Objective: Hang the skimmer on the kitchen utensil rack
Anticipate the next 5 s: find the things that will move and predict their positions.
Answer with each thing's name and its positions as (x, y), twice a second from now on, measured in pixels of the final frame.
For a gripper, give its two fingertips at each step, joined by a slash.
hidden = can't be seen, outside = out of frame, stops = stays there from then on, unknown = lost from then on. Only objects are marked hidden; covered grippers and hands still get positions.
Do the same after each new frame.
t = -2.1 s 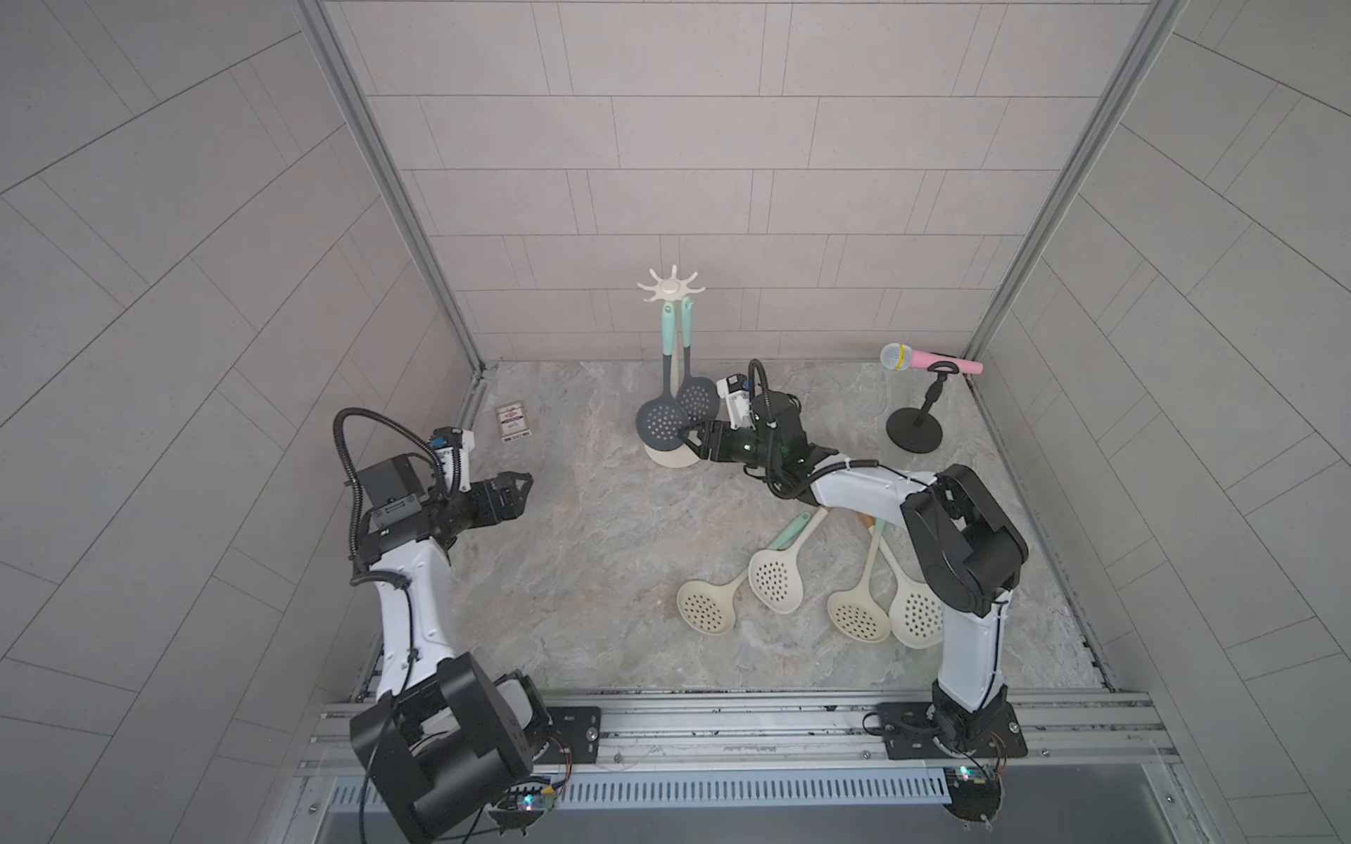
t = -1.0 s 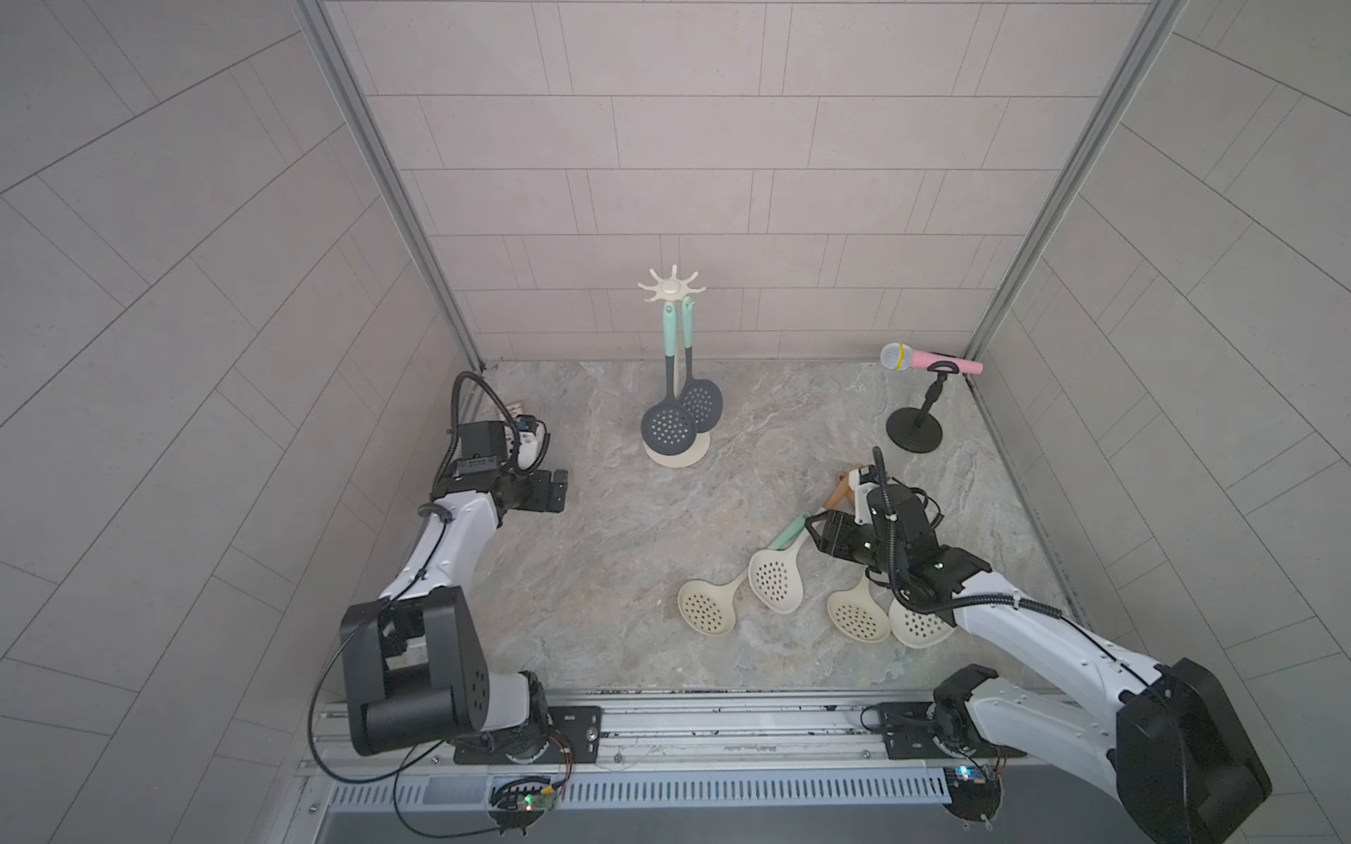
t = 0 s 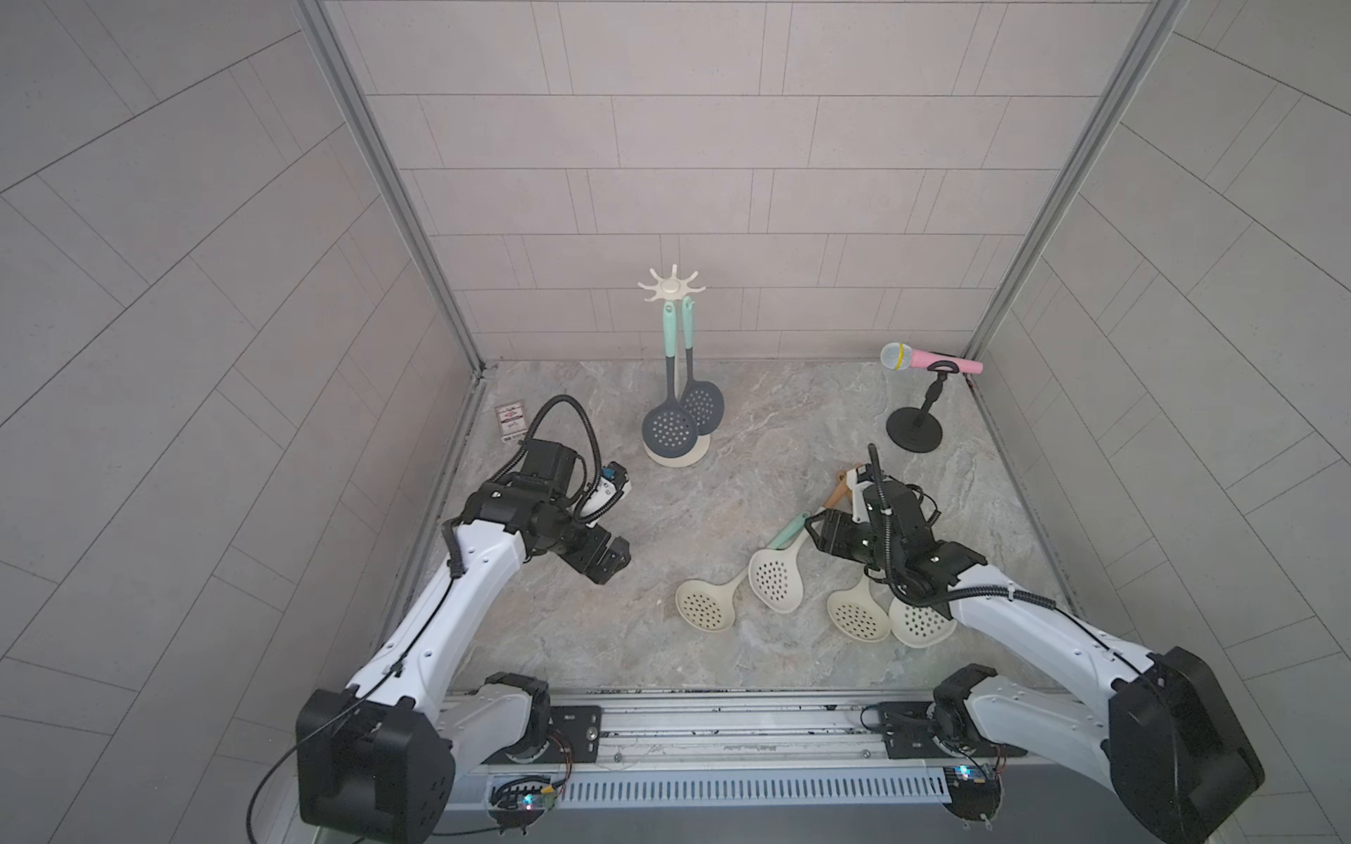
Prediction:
cream skimmer with mint handle: (739, 578) (739, 578) (739, 578) (739, 578) (739, 578) (747, 593) (750, 602) (736, 569) (731, 505) (732, 478) (734, 466)
white skimmer with wooden handle: (798, 549) (798, 549) (798, 549) (798, 549) (798, 549) (816, 574) (833, 592) (812, 584) stops
left gripper: (629, 549)/(614, 574) (661, 575)/(641, 599) (683, 576)/(666, 601) (695, 577)/(682, 606) (695, 583)/(686, 606) (691, 586)/(684, 599) (684, 583)/(678, 594) (673, 550)/(667, 561) (673, 490)/(665, 503) (672, 480)/(665, 489) (673, 477)/(667, 485)
right gripper: (804, 517)/(811, 530) (804, 517)/(811, 530) (803, 516)/(809, 528) (804, 515)/(810, 527) (808, 515)/(814, 527) (808, 517)/(815, 529) (811, 516)/(817, 528) (809, 504)/(816, 517) (796, 476)/(802, 489) (768, 468)/(772, 481) (754, 440)/(758, 451)

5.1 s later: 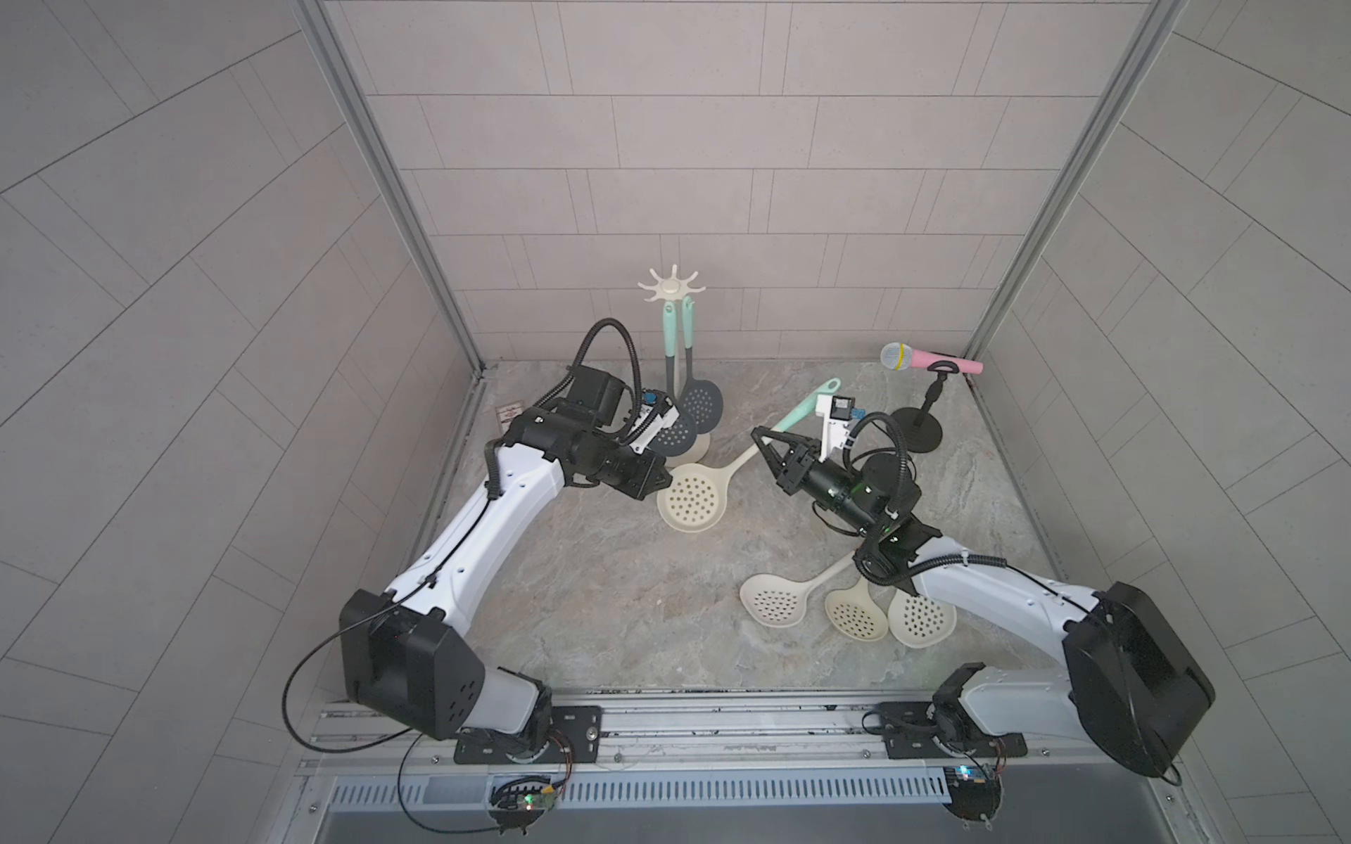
cream skimmer with mint handle: (735, 464) (752, 458) (772, 484) (780, 502) (777, 500) (775, 496) stops
left gripper: (673, 477)/(667, 485) (659, 471)/(650, 483) (618, 418)/(612, 428) (620, 353)/(614, 361) (632, 319)/(629, 326) (663, 338)/(659, 346) (668, 355)/(666, 363) (673, 358)/(673, 367) (683, 349)/(683, 359) (679, 341)/(679, 352) (674, 355)/(674, 365)
right gripper: (752, 430)/(756, 441) (766, 424)/(770, 433) (786, 444)/(790, 452) (793, 462)/(797, 470) (787, 459)/(791, 468) (785, 456)/(790, 464) stops

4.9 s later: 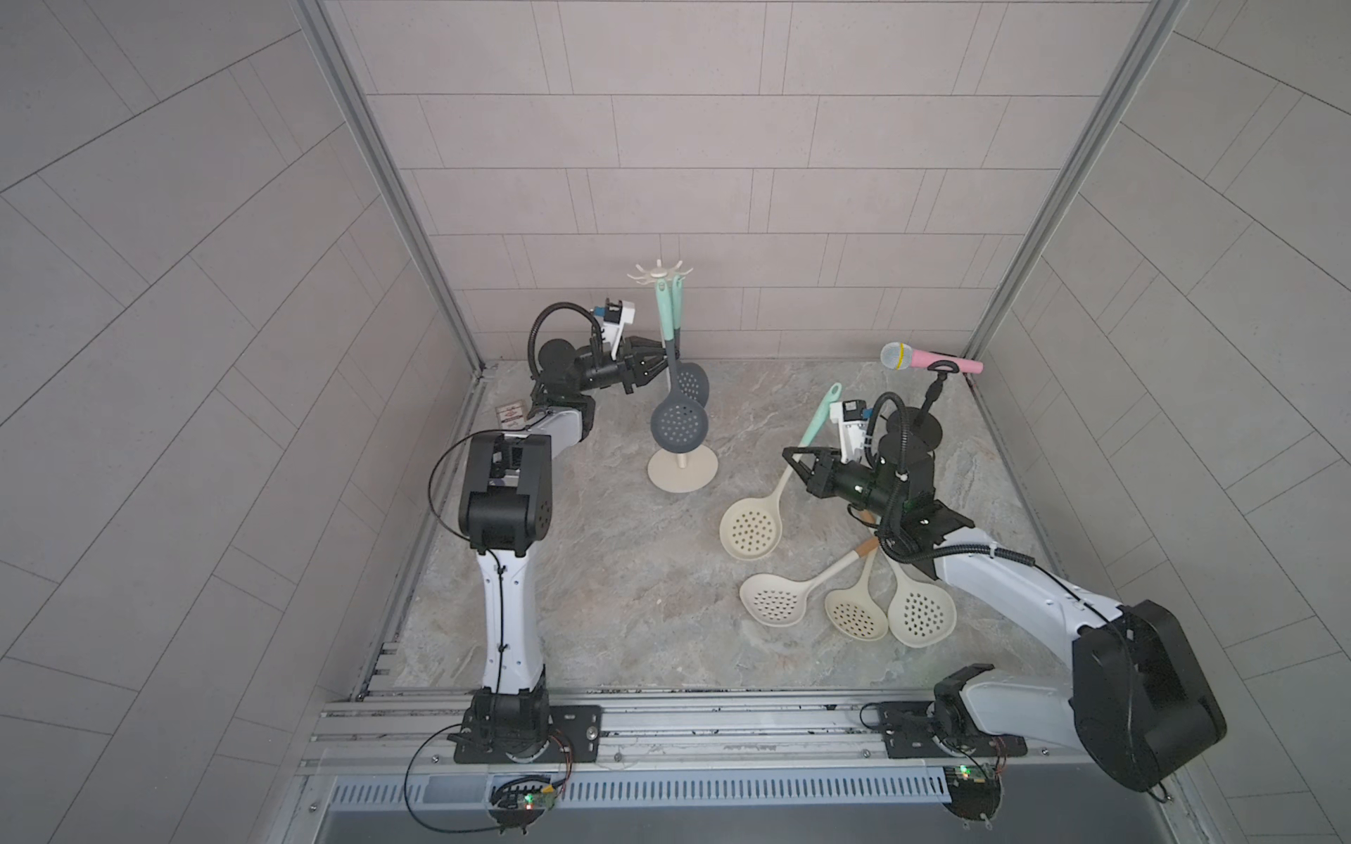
cream skimmer with mint handle: (775, 487) (783, 487) (787, 492) (785, 494) (783, 496) (779, 501) (779, 502) (779, 504) (745, 496) (706, 486) (668, 476)
dark gray skimmer with mint handle: (675, 386) (695, 405) (737, 420) (711, 405) stops
dark gray skimmer with mint handle: (684, 361) (701, 392) (745, 399) (709, 392) (703, 386) stops
left gripper: (671, 352)/(671, 363) (692, 371)/(690, 382) (701, 371)/(703, 380) (688, 369)/(696, 375) (682, 365)/(692, 371) (669, 408)/(679, 416) (676, 426)/(674, 444) (652, 437)/(644, 460) (611, 444)/(604, 465) (568, 450)/(562, 468) (528, 456)/(524, 471)
right gripper: (781, 449)/(785, 458) (794, 447)/(798, 456) (798, 449)/(802, 458) (794, 452)/(798, 460) (792, 454)/(796, 462) (788, 457)/(792, 466) (787, 458)/(792, 466) (787, 460)/(792, 468) (750, 450)/(753, 459) (706, 439)/(709, 447) (663, 427)/(666, 436)

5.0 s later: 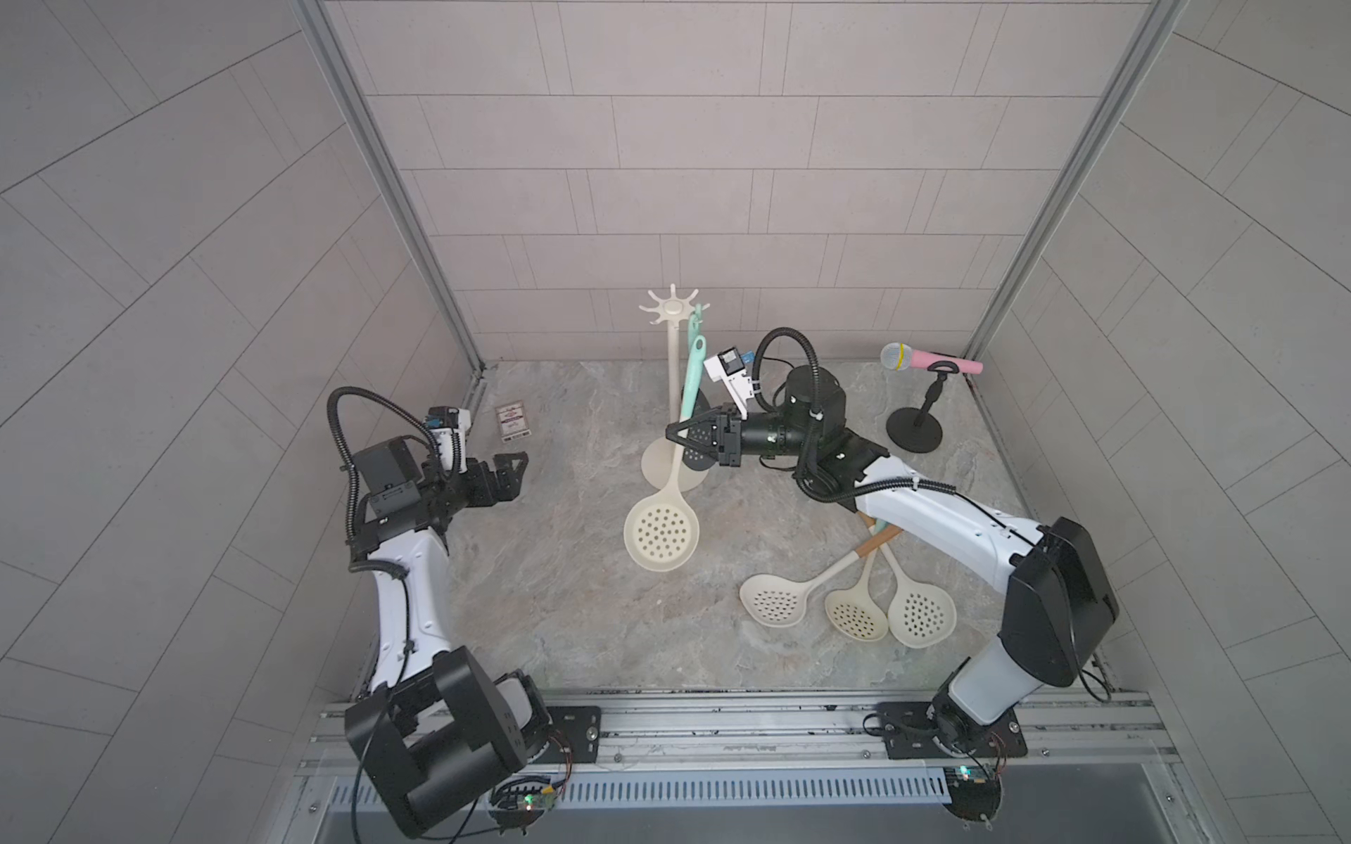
cream skimmer with mint handle: (669, 477) (648, 468) (645, 462) (643, 457) (643, 449) (664, 436) (673, 426) stops
left gripper: (528, 456)/(524, 471) (528, 458)/(524, 473) (530, 458)/(526, 473) (530, 458)/(526, 473) (531, 459)/(527, 473) (534, 460)/(529, 473) (536, 462)/(531, 474) (573, 410)/(569, 420) (624, 387)/(621, 395) (660, 384)/(657, 393) (674, 379)/(671, 390)
right gripper: (665, 428)/(667, 437) (643, 415)/(645, 424) (640, 410)/(642, 418) (640, 406)/(642, 415) (638, 402)/(640, 410) (649, 413)/(651, 421) (684, 433)/(687, 443) (728, 469)/(731, 480) (752, 492)/(754, 501) (758, 497)/(762, 507) (766, 495)/(769, 505)

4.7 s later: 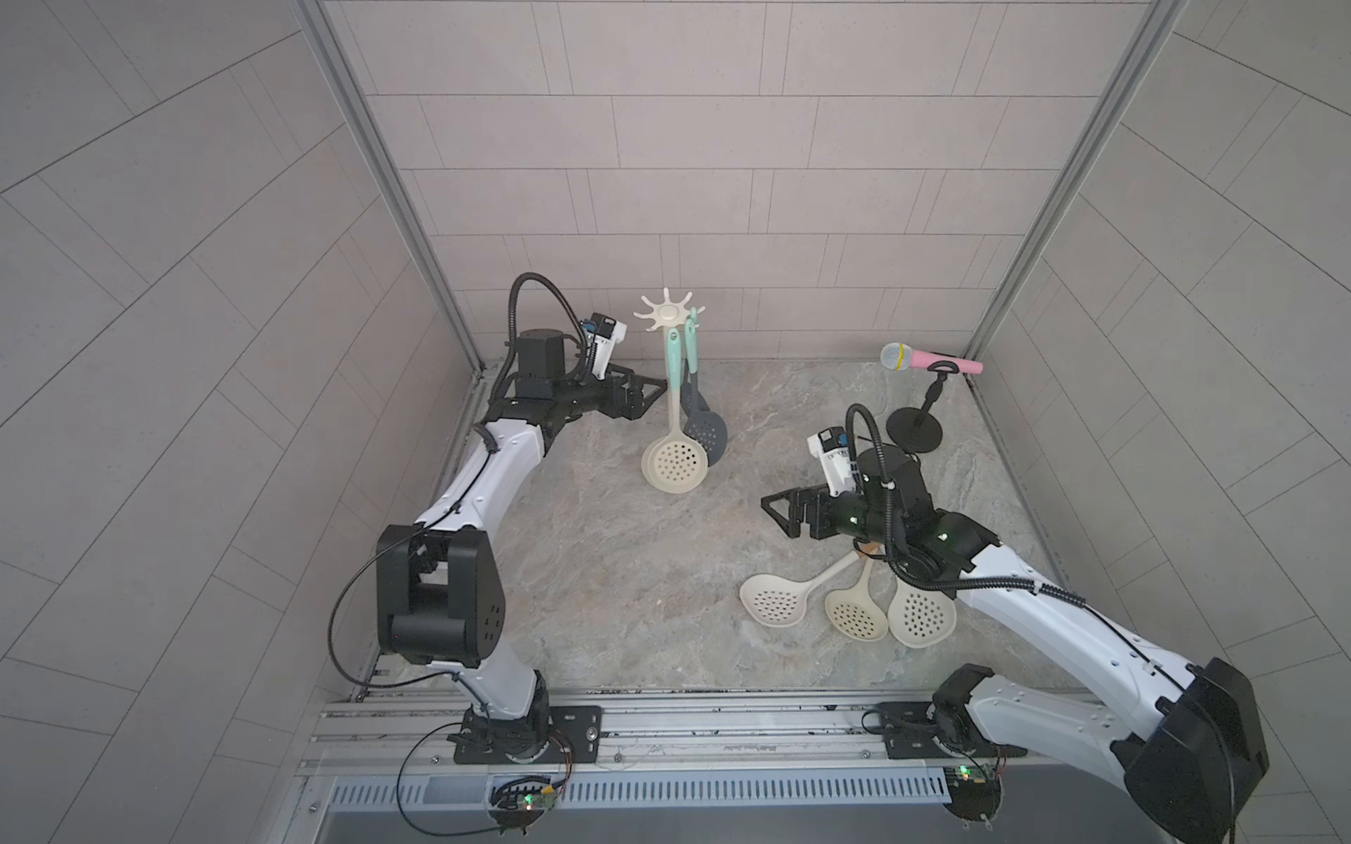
cream skimmer with mint handle: (673, 426) (673, 424) (674, 420) (684, 407) (696, 396) stops
dark gray skimmer with mint handle: (701, 407) (699, 405) (701, 400) (704, 387) (708, 379) (710, 386) (703, 386) stops
left gripper: (669, 382)/(665, 390) (676, 377)/(674, 390) (678, 371)/(676, 384) (681, 364)/(682, 375) (684, 360)/(689, 370) (682, 365)/(689, 374) (677, 375)/(684, 385) (676, 406)/(676, 424) (649, 425)/(643, 449) (578, 448)/(573, 468) (535, 471)/(531, 487)
right gripper: (760, 498)/(764, 509) (770, 493)/(773, 503) (778, 490)/(782, 501) (782, 494)/(786, 504) (785, 498)/(790, 506) (786, 498)/(790, 506) (791, 499)/(795, 508) (806, 508)/(811, 520) (833, 526)/(837, 538) (837, 537)/(843, 550) (837, 543)/(845, 556)

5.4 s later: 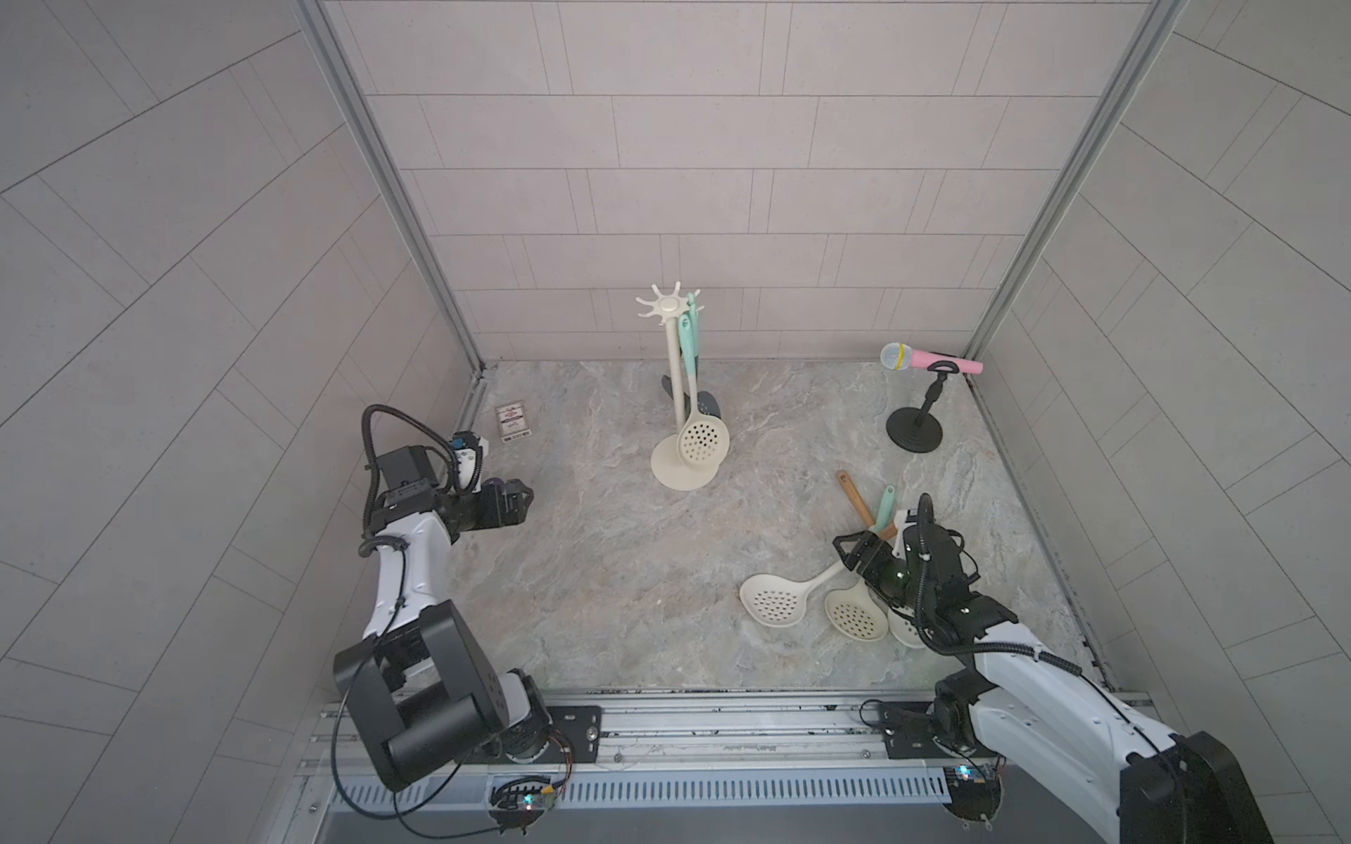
white skimmer with wooden handle: (811, 582) (811, 582) (808, 577) (812, 539) (763, 516) (689, 508) (664, 493) (654, 477) stops
right gripper: (832, 540)/(840, 555) (825, 537)/(835, 556) (825, 540)/(832, 553) (834, 499)/(839, 507) (775, 465)/(778, 473) (684, 446)/(686, 455) (654, 434)/(658, 442) (648, 420)/(650, 428) (650, 417)/(652, 425) stops

